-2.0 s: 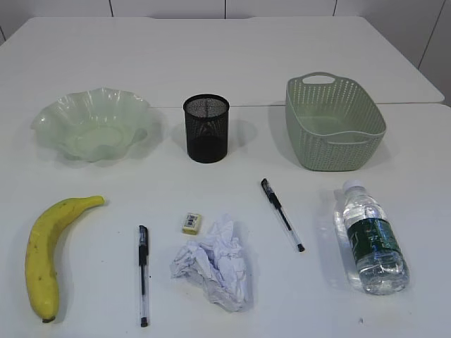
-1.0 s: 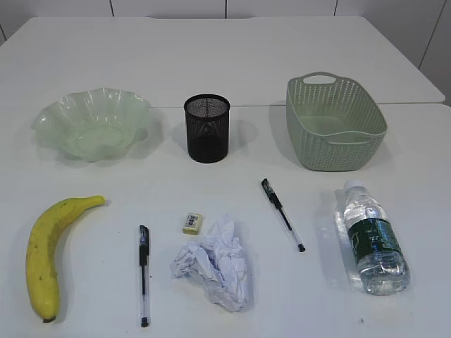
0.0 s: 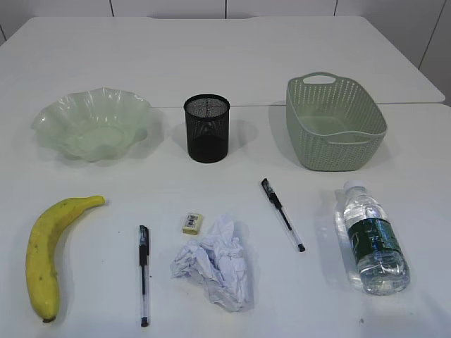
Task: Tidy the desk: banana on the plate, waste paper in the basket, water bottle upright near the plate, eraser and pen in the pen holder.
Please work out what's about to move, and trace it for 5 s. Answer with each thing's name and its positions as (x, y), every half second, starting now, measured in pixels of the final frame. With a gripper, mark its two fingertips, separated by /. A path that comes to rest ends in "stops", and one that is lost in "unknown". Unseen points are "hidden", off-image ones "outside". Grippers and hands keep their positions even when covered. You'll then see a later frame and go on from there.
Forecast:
yellow banana: (51, 251) (51, 251) (51, 251) (51, 251) (51, 251) (51, 251) (51, 251) (51, 251) (51, 240) (55, 222) (68, 174)
robot's left gripper: outside outside outside outside/(7, 193) (21, 211)/(53, 206) (26, 214)/(58, 210) (34, 227)/(65, 224) (38, 229)/(69, 226) (45, 231)/(64, 229) (39, 196)/(58, 194) (46, 85)/(64, 81)
robot's right gripper: outside outside outside outside (442, 167)/outside stops

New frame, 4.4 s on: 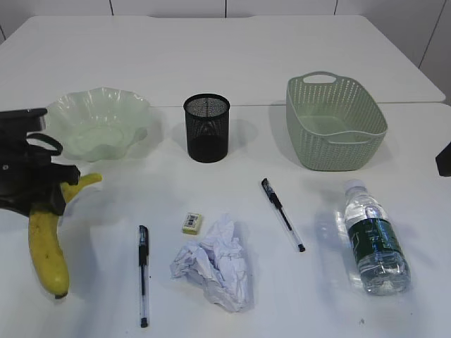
yellow banana: (52, 232) (66, 183) (79, 135) (92, 86) (99, 95) (104, 105) (110, 116) stops
robot's left gripper: (42, 213)/(61, 211) (41, 104)/(60, 101) (64, 73)/(79, 65) (74, 80)/(86, 71) (87, 106)/(98, 98) (87, 107)/(99, 98) (85, 113)/(102, 100) (73, 97)/(93, 85) (28, 85)/(53, 81) outside/(17, 93) outside
robot's right gripper: (444, 168)/outside (444, 168)/outside (444, 168)/outside (440, 168)/outside (439, 168)/outside (439, 168)/outside (439, 168)/outside (439, 169)/outside (443, 181)/outside (444, 187)/outside (418, 196)/outside

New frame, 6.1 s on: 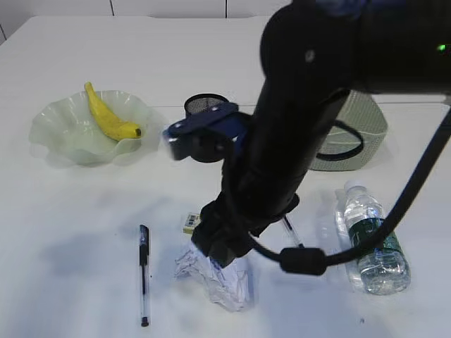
crumpled white paper: (214, 264) (214, 264) (214, 264) (215, 265) (217, 267) (219, 269) (226, 249) (247, 214) (302, 147) (346, 78) (339, 78)
robot's right gripper: (221, 255)/(248, 230) (199, 273)/(226, 245) (186, 263)/(217, 232) (183, 288)/(210, 254) (185, 294)/(207, 265) (195, 281)/(198, 276) (207, 281)/(210, 277) (211, 210)/(215, 207) (292, 143)/(296, 141) (335, 63)/(339, 62) (321, 70)/(325, 69)

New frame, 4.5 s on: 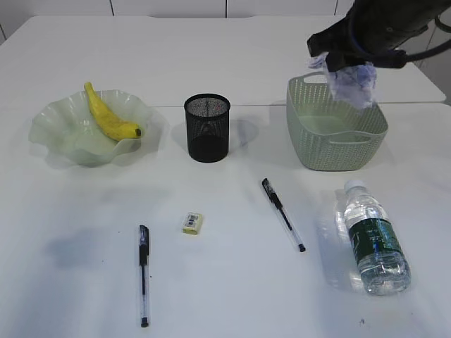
crumpled white paper: (347, 79) (339, 78) (336, 97) (330, 106) (317, 125) stops
robot's right gripper: (334, 65)/(338, 64) (322, 68)/(326, 67) (328, 87)/(331, 87) (321, 94)/(329, 93) (315, 101)/(333, 99) (327, 108)/(347, 106) (363, 93)/(386, 89) (394, 155)/(419, 151) (379, 171)/(404, 168) (356, 195)/(388, 194) (354, 200)/(389, 199)

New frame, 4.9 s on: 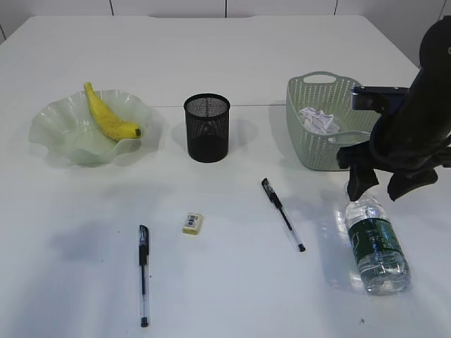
clear water bottle with green label: (375, 239) (375, 239) (375, 239) (375, 239) (375, 239) (375, 239) (379, 235) (388, 219) (384, 192) (355, 171) (326, 149)
robot's right gripper: (355, 195)/(391, 194) (349, 200)/(388, 199) (351, 208)/(391, 206) (346, 213)/(386, 212) (344, 215)/(382, 215) (348, 217)/(379, 216) (351, 219)/(379, 218) (356, 192)/(385, 190) (377, 176)/(408, 173) (377, 171)/(406, 167) (299, 133)/(317, 127)

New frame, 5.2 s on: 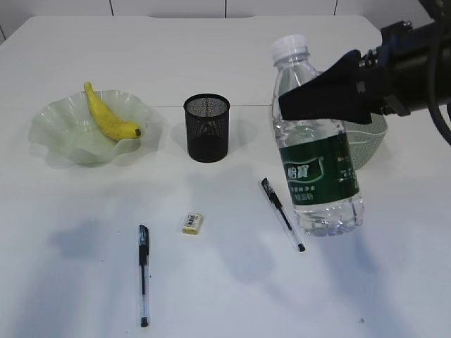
clear water bottle with green label: (317, 142) (260, 95) (213, 89) (203, 89) (205, 88) (207, 86) (208, 85) (209, 83) stops
robot's left gripper: outside outside outside outside outside outside/(1, 105) outside (42, 69)/(68, 71) (109, 85)/(126, 95) (136, 109)/(146, 127) (152, 117)/(161, 134)
robot's right gripper: (283, 106)/(300, 101) (251, 60)/(263, 48) (177, 53)/(193, 38) (175, 55)/(192, 40) (175, 56)/(192, 40) (178, 56)/(196, 41) (181, 55)/(199, 41) (181, 55)/(200, 40) (181, 49)/(200, 36) stops

